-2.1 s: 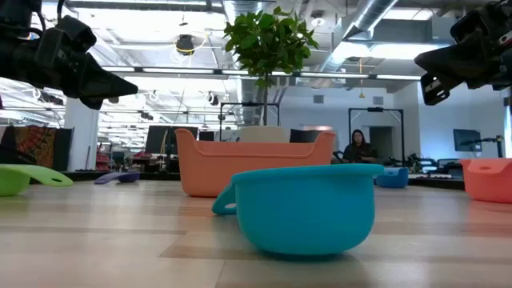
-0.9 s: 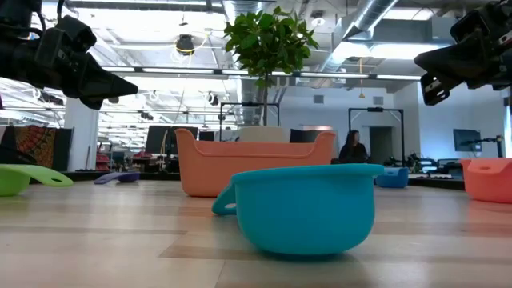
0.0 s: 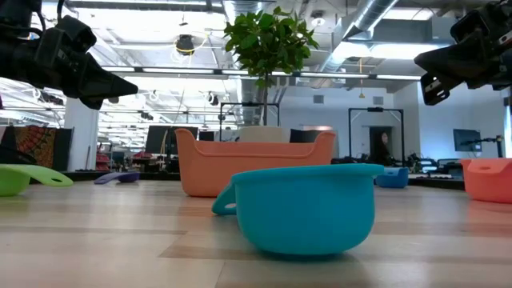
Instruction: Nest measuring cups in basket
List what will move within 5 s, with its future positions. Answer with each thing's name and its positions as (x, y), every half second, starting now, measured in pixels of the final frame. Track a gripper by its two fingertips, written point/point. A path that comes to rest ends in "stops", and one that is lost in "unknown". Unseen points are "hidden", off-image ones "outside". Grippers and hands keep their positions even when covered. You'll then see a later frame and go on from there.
robot's left gripper: (136, 89)/(136, 89) (136, 88)/(136, 88) (146, 84)/(146, 84) (186, 63)/(186, 63) (235, 48)/(238, 39) (274, 43)/(279, 28) (269, 27)/(270, 6) (270, 37)/(272, 18) (346, 20)/outside (478, 32)/(506, 2) outside
robot's right gripper: (421, 60)/(418, 63) (421, 60)/(418, 62) (418, 57)/(415, 59) (400, 47)/(399, 50) (391, 55)/(390, 63) (372, 60)/(375, 67) (425, 88)/(434, 93) outside outside outside outside

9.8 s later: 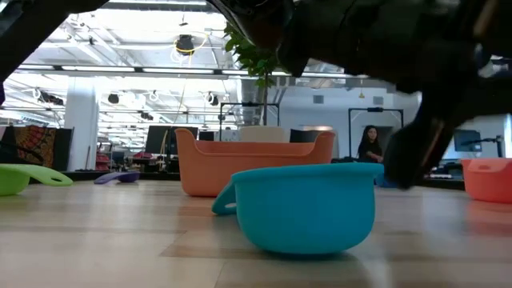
pink measuring cup: hidden (479, 70) (481, 85) (485, 111) (487, 130) (486, 136) (486, 152) (486, 172) stops
robot's left gripper: outside outside (464, 75)/(464, 75) (495, 91)/(495, 91) (494, 109)/(494, 109) (483, 125)/(488, 108) (474, 102)/(478, 83) (443, 91)/(448, 78) (402, 105)/(410, 97) (372, 130)/(385, 123) (375, 141)/(393, 131)
robot's right gripper: outside outside outside outside outside outside outside outside outside (400, 6)/(407, 11) (393, 25)/(412, 33)

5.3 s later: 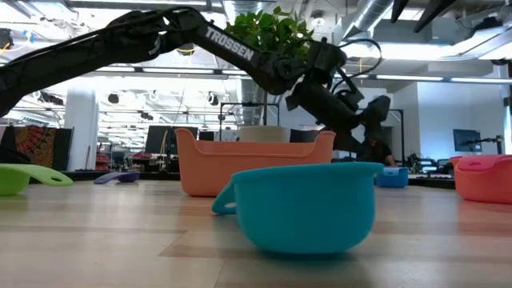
blue measuring cup: (391, 177) (391, 177) (391, 177) (391, 177) (390, 177) (387, 172) (402, 159) (439, 145) (475, 130) (481, 141) (487, 151)
robot's left gripper: (371, 152)/(390, 145) (373, 160)/(392, 153) (358, 161)/(374, 155) (324, 163)/(335, 158) (313, 168)/(324, 163) (312, 166)/(322, 162) (319, 133)/(328, 127) (326, 96)/(334, 87) stops
robot's right gripper: (392, 24)/(416, 34) (404, 70)/(431, 73) (391, 119)/(412, 122) (390, 157)/(406, 158) (392, 170)/(405, 171) (401, 170)/(402, 170) (404, 132)/(405, 132) (464, 102)/(465, 102) (496, 118)/(498, 118) outside (510, 117)/outside

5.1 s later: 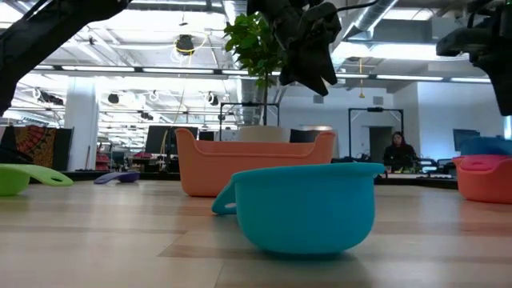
pink measuring cup: (487, 172) (487, 172) (487, 172) (478, 172) (476, 172) (474, 172) stops
blue measuring cup: (488, 154) (487, 166) (487, 166) (487, 166) (486, 166) (484, 166) (484, 166) (484, 166) (477, 166) stops
salmon plastic basket: (255, 166) (255, 166) (255, 166) (255, 166) (255, 166) (255, 166) (255, 166) (237, 166) (233, 166) stops
robot's left gripper: (328, 93)/(336, 83) (324, 94)/(329, 84) (325, 94)/(329, 84) (323, 95)/(327, 85) (356, 112)/(358, 103) (385, 125)/(390, 122) (409, 155)/(419, 153) (399, 183)/(408, 185) (413, 177)/(421, 177) (404, 176)/(410, 176) (356, 129)/(364, 125)
robot's right gripper: (507, 117)/outside outside outside (509, 164)/outside (494, 112)/(506, 113) outside outside (509, 174)/outside (470, 171)/(480, 173) (465, 151)/(475, 153) (449, 80)/(456, 83)

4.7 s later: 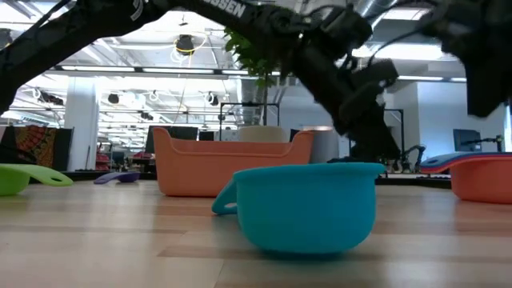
robot's left gripper: (393, 155)/(399, 155) (315, 125)/(322, 120) (294, 60)/(295, 43) (225, 44)/(225, 22) outside outside (29, 48)/(24, 31) outside outside outside outside
robot's right gripper: (468, 113)/(477, 116) (445, 72)/(451, 76) (436, 61)/(439, 65) (452, 41)/(454, 47) (437, 27)/(439, 34) (414, 27)/(417, 33) (406, 32)/(409, 38) (374, 43)/(378, 49) (357, 58)/(362, 64) (349, 57)/(354, 63) (349, 52)/(353, 58)

